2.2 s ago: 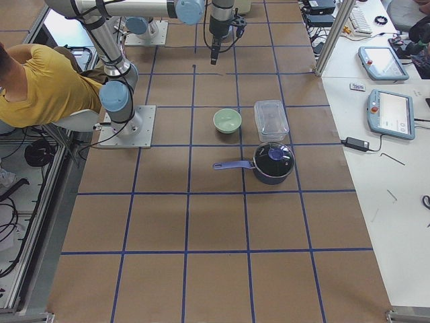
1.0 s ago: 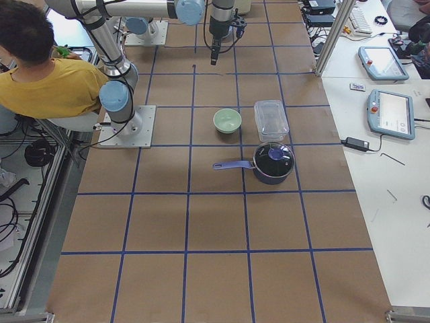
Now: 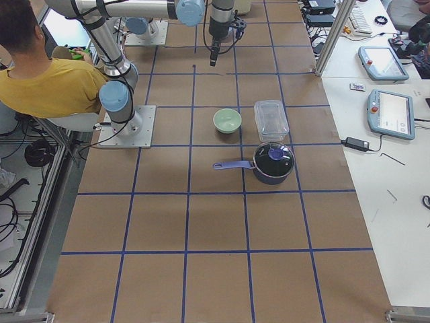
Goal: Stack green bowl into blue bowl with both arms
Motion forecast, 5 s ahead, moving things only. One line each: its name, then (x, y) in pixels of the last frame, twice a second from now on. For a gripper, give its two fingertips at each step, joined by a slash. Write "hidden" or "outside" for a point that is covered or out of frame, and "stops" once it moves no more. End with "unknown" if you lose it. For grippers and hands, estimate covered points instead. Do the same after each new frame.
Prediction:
robot's left gripper: outside outside outside outside/(226, 5) (221, 15)/(222, 22) (220, 24)/(220, 28) (223, 26)/(223, 26) (226, 31)/(226, 31) (225, 45)/(225, 45) (232, 55)/(232, 55) (235, 60)/(235, 61)
robot's right gripper: (215, 53)/(213, 66) (215, 54)/(212, 66) (215, 54)/(212, 66) (215, 54)/(212, 67) (212, 57)/(209, 70) (213, 60)/(210, 72) (213, 64)/(210, 76) (221, 67)/(218, 79) (229, 81)/(226, 94) (232, 95)/(228, 108) (235, 104)/(232, 117)

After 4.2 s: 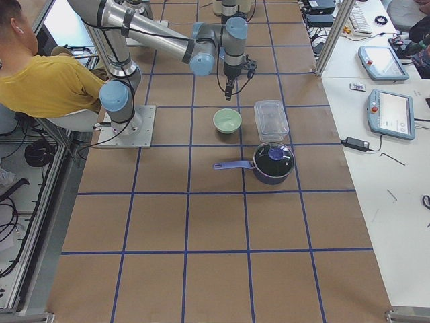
green bowl: (227, 120) (227, 120) (227, 120) (228, 120) (235, 115) (240, 103) (241, 81) (242, 61) (241, 63) stops
robot's left gripper: (227, 49)/(227, 50) (234, 57)/(234, 58) (235, 61)/(235, 61) (239, 47)/(241, 52) (237, 7)/(238, 15) outside stops
robot's right gripper: (232, 87)/(228, 100) (232, 99)/(229, 112) (236, 105)/(233, 118) (236, 111)/(234, 118) (239, 111)/(239, 112) (244, 90)/(244, 91) (243, 61)/(242, 62) (246, 54)/(246, 54) (246, 54)/(245, 54) (245, 55)/(244, 57) (253, 48)/(249, 58)

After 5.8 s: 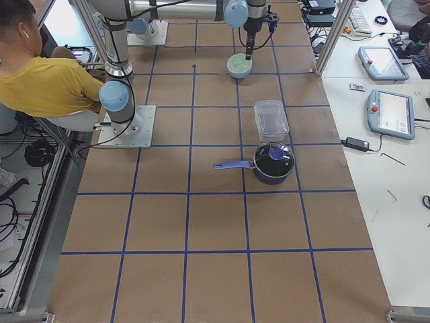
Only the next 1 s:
robot's right gripper: (250, 48)/(248, 60) (232, 52)/(231, 65) (223, 51)/(222, 64)

